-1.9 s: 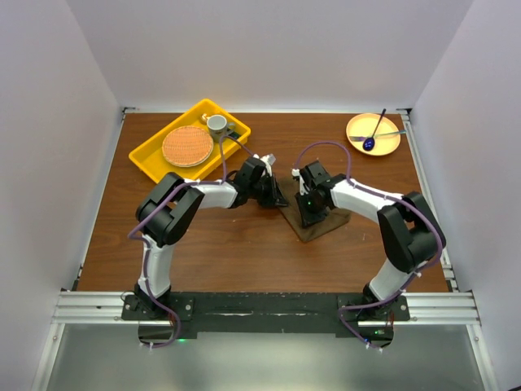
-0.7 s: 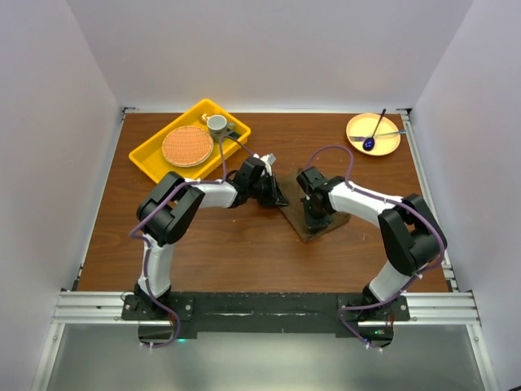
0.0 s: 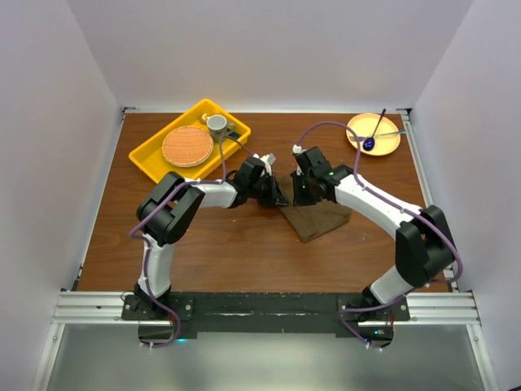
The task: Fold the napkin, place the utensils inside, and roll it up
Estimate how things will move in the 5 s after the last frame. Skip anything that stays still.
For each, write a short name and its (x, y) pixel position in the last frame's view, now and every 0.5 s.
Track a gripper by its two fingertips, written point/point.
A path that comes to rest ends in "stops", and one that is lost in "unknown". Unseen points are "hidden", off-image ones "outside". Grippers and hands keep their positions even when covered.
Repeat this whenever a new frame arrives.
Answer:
brown cloth napkin: (312, 206) (312, 206) (305, 199) (303, 196) (304, 197) (304, 197) (303, 198) (300, 195) (296, 191) stops
robot's left gripper: (286, 204)/(286, 204) (286, 203)/(286, 203) (268, 187)/(269, 187) (264, 195)/(264, 195) (267, 192)/(267, 192) (270, 180)/(270, 180) (271, 183)/(271, 183) (250, 181)/(259, 180) (251, 213)/(264, 204) (257, 207)/(263, 200) (262, 199)/(265, 194)
robot's right gripper: (295, 204)/(296, 204) (297, 218)/(297, 218) (294, 215)/(294, 215) (292, 213)/(292, 213) (292, 213)/(292, 213) (292, 213)/(292, 213) (291, 212)/(291, 212) (289, 212)/(289, 212) stops

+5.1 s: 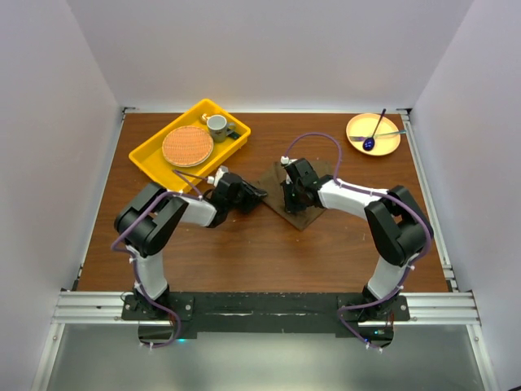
brown cloth napkin: (296, 191) (296, 195) (296, 203) (293, 209) (291, 210) (287, 212) (282, 213) (283, 213) (285, 213) stops
robot's left gripper: (262, 199)/(265, 194) (263, 197)/(263, 197) (262, 202)/(262, 202) (258, 210)/(258, 210) (254, 213)/(254, 213) (251, 216)/(251, 216) (245, 218)/(245, 217) (234, 205)/(243, 202) (247, 212)/(249, 212) (253, 207)/(253, 207) (255, 206)/(255, 206)
robot's right gripper: (286, 211)/(286, 211) (286, 211)/(286, 211) (285, 218)/(290, 216) (263, 220)/(272, 215) (256, 229)/(267, 222) (258, 229)/(264, 225) (255, 230)/(256, 229) (255, 226)/(256, 226) (259, 224)/(260, 224) (261, 225)/(262, 225) (269, 220)/(277, 220)

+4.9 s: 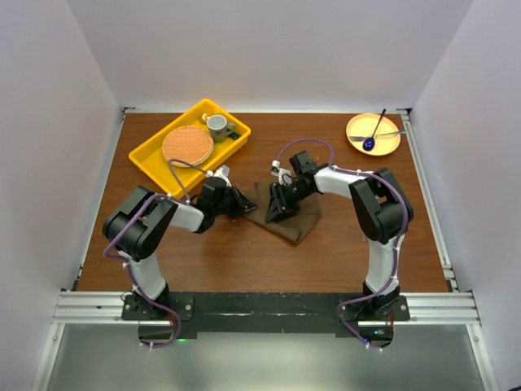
brown cloth napkin: (287, 210) (287, 210) (288, 209) (288, 209) (286, 210) (282, 212) (278, 212) (272, 215) (271, 216) (270, 218) (272, 224)
robot's left gripper: (255, 206)/(255, 206) (255, 206)/(255, 206) (256, 203)/(256, 203) (256, 203)/(256, 203) (256, 203)/(256, 203) (256, 203)/(256, 203) (238, 195)/(244, 193) (232, 221)/(244, 215) (241, 213)/(246, 210) (244, 212)/(244, 212) (244, 216)/(245, 216)
robot's right gripper: (266, 221)/(272, 221) (278, 224)/(292, 216) (283, 239)/(283, 239) (279, 241)/(282, 240) (265, 221)/(280, 211) (268, 228)/(274, 223) (261, 225)/(263, 224) (250, 229)/(251, 229) (250, 229)/(251, 229) (263, 225)/(272, 223) (255, 245)/(273, 234)

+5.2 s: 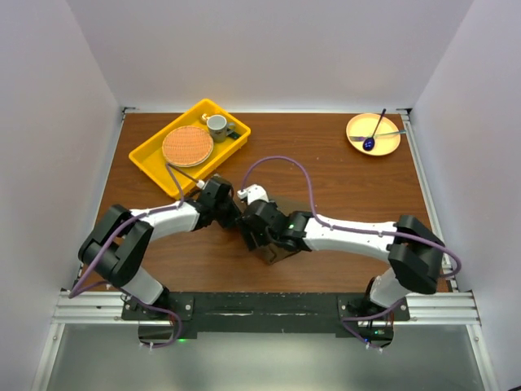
robot's left gripper: (246, 221)/(246, 220) (243, 229)/(244, 229) (242, 232)/(243, 232) (242, 232)/(242, 232) (222, 221)/(238, 213) (239, 223)/(243, 221) (240, 218)/(243, 216) (244, 217)/(245, 217) (246, 215)/(246, 215) stops
robot's right gripper: (247, 239)/(267, 227) (237, 239)/(255, 228) (248, 249)/(261, 239) (251, 247)/(255, 245) (253, 240)/(256, 239) (249, 237)/(250, 237) (251, 238)/(253, 238) (249, 239)/(252, 239) (257, 242)/(268, 237) (270, 246)/(283, 239) (255, 241)/(271, 223)

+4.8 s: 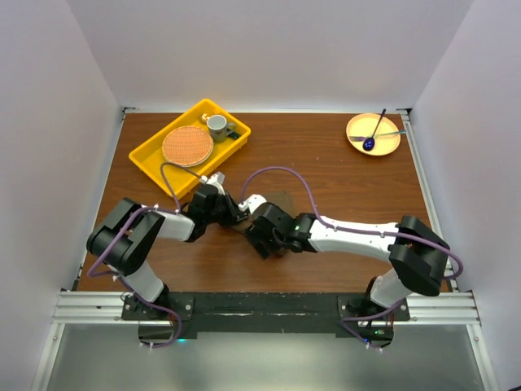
robot's left gripper: (247, 214)/(247, 214) (247, 213)/(247, 213) (246, 213)/(246, 213) (229, 183)/(237, 181) (235, 209)/(238, 208) (237, 212)/(239, 211) (240, 211)/(240, 211) (241, 210)/(241, 210) (241, 211)/(241, 211) (231, 206)/(235, 204) (236, 207)/(241, 205)
robot's right gripper: (260, 246)/(277, 230) (255, 240)/(266, 225) (255, 233)/(258, 230) (246, 231)/(249, 230) (246, 235)/(248, 235) (247, 237)/(249, 237) (249, 235)/(254, 234) (250, 240)/(266, 228) (242, 239)/(256, 227) (251, 233)/(252, 232) (250, 234)/(251, 234)

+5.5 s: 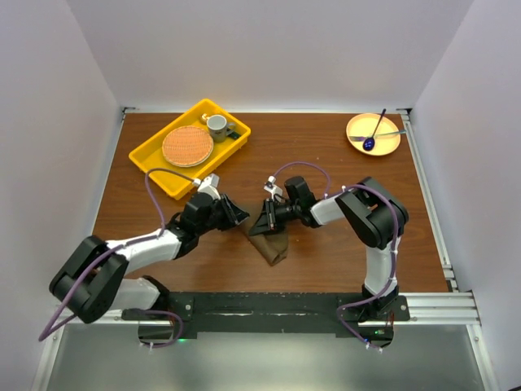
robot's left gripper: (246, 215)/(248, 215) (251, 215)/(251, 215) (254, 214)/(254, 214) (255, 214)/(255, 214) (251, 214)/(251, 214) (231, 188)/(237, 186) (246, 206)/(250, 205) (247, 210)/(248, 209) (247, 210)/(248, 210) (247, 211)/(247, 211) (234, 189)/(239, 187)
robot's right gripper: (251, 235)/(252, 236) (252, 234)/(253, 234) (257, 236)/(273, 229) (256, 240)/(272, 224) (255, 235)/(259, 232) (254, 232)/(258, 231) (254, 238)/(256, 238) (258, 236)/(264, 235) (251, 240)/(268, 225) (252, 236)/(261, 228) (259, 232)/(261, 230)

